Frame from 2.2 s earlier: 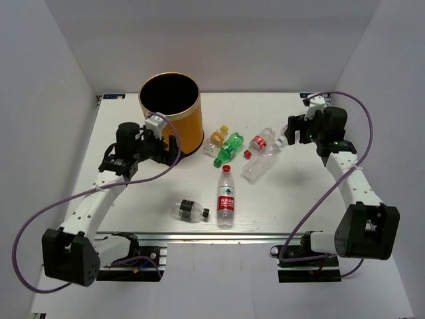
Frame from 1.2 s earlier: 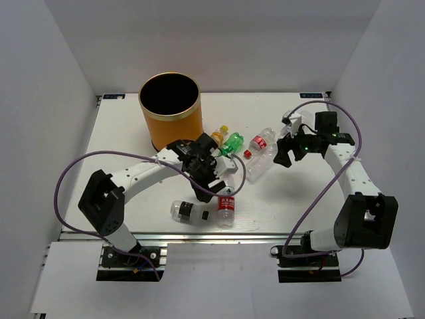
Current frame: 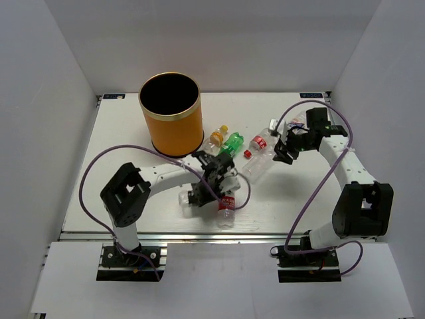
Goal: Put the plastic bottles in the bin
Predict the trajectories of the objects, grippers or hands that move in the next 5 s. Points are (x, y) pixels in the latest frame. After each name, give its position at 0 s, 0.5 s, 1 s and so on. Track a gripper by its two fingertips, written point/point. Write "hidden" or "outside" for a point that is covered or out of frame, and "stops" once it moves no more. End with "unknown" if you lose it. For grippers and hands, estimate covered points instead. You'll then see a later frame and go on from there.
clear unlabelled bottle: (261, 163) (261, 163) (260, 164) (256, 157) (245, 96) (202, 59) (176, 87) hidden hidden hidden hidden
large bottle with red and white label: (226, 197) (226, 197) (226, 197) (226, 197) (226, 197) (226, 197) (226, 197) (229, 193) (229, 162) (206, 77) (170, 81)
robot's left gripper: (197, 196)/(201, 206) (196, 78)/(209, 84) (165, 82)/(176, 81) (175, 90)/(195, 93) (207, 151)/(220, 161) (210, 178)/(225, 188) (213, 188)/(228, 199) (221, 195)/(237, 205) (229, 179)/(237, 184) (186, 78)/(198, 79) (155, 77)/(179, 75)
robot's right gripper: (272, 159)/(275, 147) (271, 168)/(264, 151) (267, 169)/(258, 154) (264, 172)/(257, 161) (246, 103)/(250, 90) (194, 70)/(198, 60) (168, 85)/(171, 67) (195, 82)/(205, 69) (270, 84)/(281, 81) (289, 108)/(308, 111) (287, 127)/(305, 133)

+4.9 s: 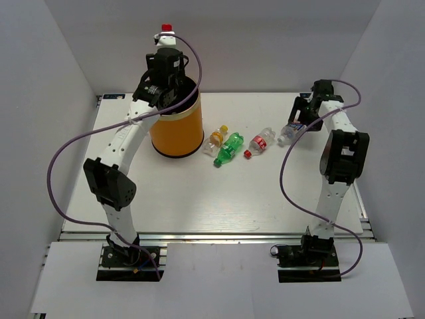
large bottle with red and white label: (167, 63) hidden hidden (174, 102) (174, 102) (173, 101) (173, 101) (173, 101) (173, 101) hidden hidden
clear bottle with blue label: (295, 128) (295, 122) (269, 80) (216, 52) (177, 64) hidden hidden hidden hidden hidden hidden
green bottle: (229, 149) (229, 149) (229, 149) (229, 149) (229, 149) (229, 149) (232, 154) (233, 157) (234, 159) hidden (170, 110)
robot's left gripper: (159, 74)/(176, 73) (173, 81)/(195, 86) (228, 124)/(240, 137) (214, 167)/(226, 180) (210, 170)/(223, 184) (213, 163)/(227, 177) (226, 142)/(239, 156) (226, 148)/(238, 161) (231, 154)/(240, 164) (186, 59)/(205, 62) (166, 87)/(182, 87)
robot's right gripper: (289, 124)/(306, 130) (289, 131)/(302, 135) (268, 89)/(280, 86) (210, 63)/(215, 52) (167, 82)/(171, 69) (183, 75)/(191, 63) (270, 86)/(282, 82) (278, 117)/(292, 112) (273, 126)/(282, 111) (274, 144)/(272, 126) (264, 145)/(258, 128)

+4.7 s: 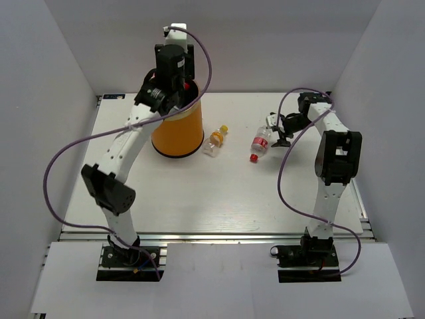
small bottle with red label: (260, 143) (260, 143) (261, 143) (247, 119) (203, 78) (175, 84) (166, 94) stops
small bottle with yellow cap: (215, 140) (215, 140) (215, 140) (215, 140) (215, 140) (215, 140) (215, 140) (217, 145) (213, 150) (217, 155) (199, 67)
robot's left gripper: (170, 63)/(188, 63) (161, 88)/(183, 88) (166, 84)/(190, 90) (160, 114)/(183, 119) (148, 117)/(173, 119) (159, 121)/(182, 125) (211, 128)/(227, 139) (217, 134)/(232, 145) (207, 140)/(222, 151) (215, 149)/(225, 156) (200, 66)/(216, 70)
robot's right gripper: (270, 146)/(266, 129) (266, 148)/(259, 131) (267, 152)/(258, 137) (245, 131)/(243, 121) (195, 73)/(196, 60) (168, 90)/(174, 71) (235, 52)/(236, 51) (269, 116)/(285, 112) (266, 128)/(280, 124) (265, 129)/(277, 125) (268, 134)/(268, 134)

